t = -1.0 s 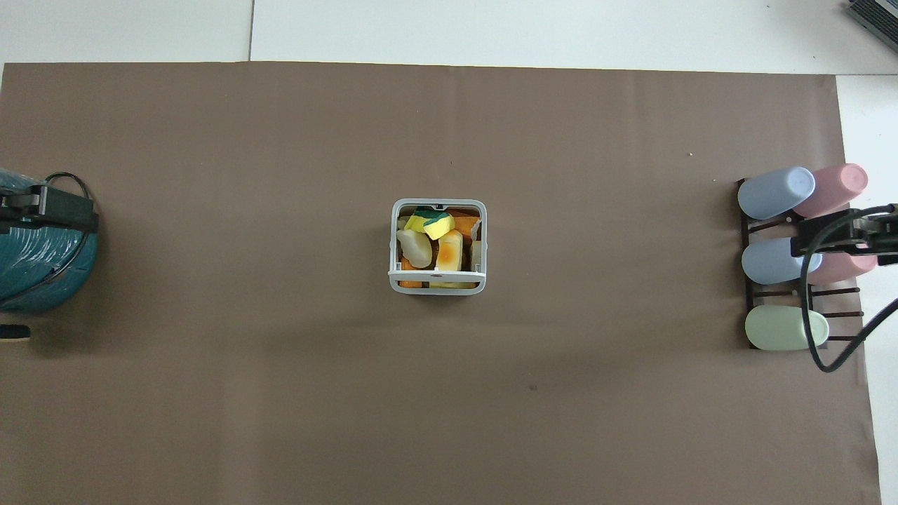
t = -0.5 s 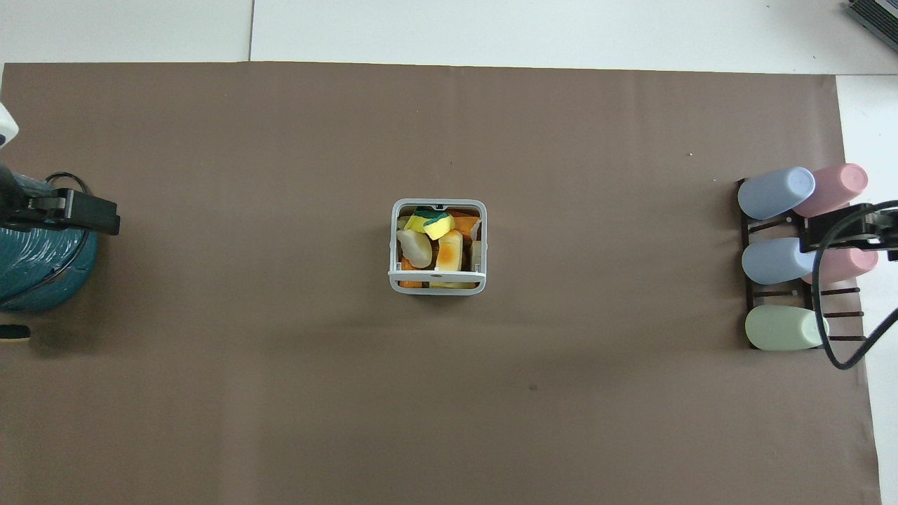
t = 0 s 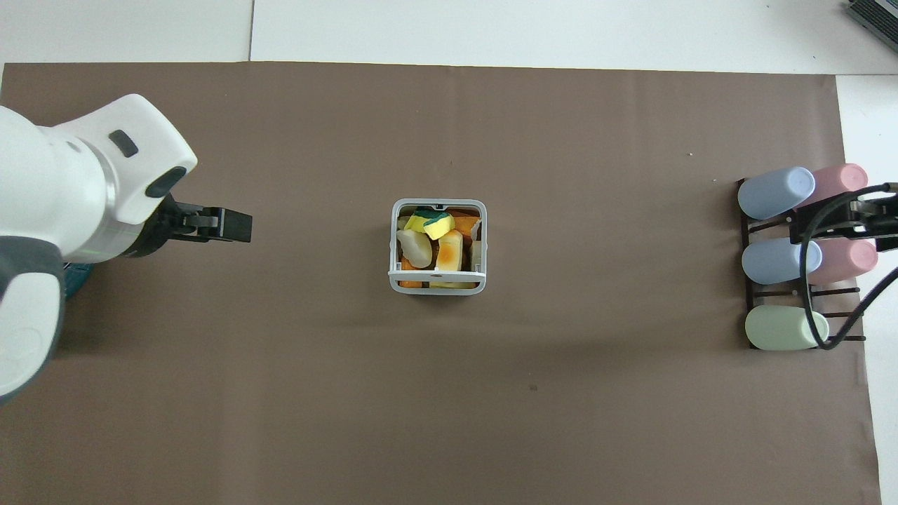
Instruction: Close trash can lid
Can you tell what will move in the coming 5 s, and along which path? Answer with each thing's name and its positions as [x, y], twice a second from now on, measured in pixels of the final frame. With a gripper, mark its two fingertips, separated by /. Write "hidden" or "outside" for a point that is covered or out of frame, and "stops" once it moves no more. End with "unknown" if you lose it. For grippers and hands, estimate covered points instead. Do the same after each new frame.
white trash can lid: [438, 278] [438, 278] [438, 278] [438, 278] [438, 268] [438, 253] stops
left gripper: [251, 219]/[250, 238] [365, 269]/[363, 288] [427, 305]/[425, 320] [454, 293]/[453, 305] [457, 270]/[456, 282] [450, 233]/[449, 246] [452, 226]/[451, 239] [460, 228]/[458, 241] [471, 230]/[469, 243] [472, 236]/[470, 249] [410, 234]/[409, 249]

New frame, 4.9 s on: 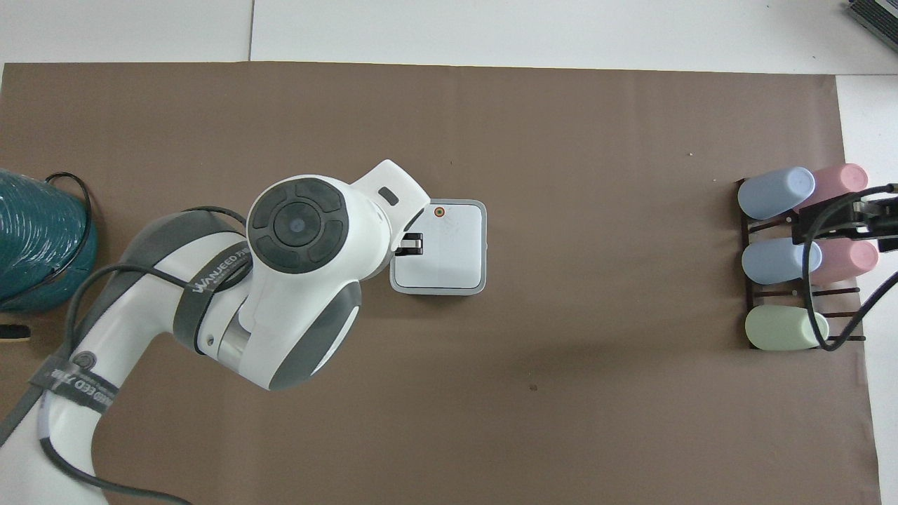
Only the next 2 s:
left gripper: [422, 237]/[421, 252] [335, 213]/[334, 230] [219, 201]/[217, 219] [119, 199]/[118, 215] [78, 205]/[77, 221]

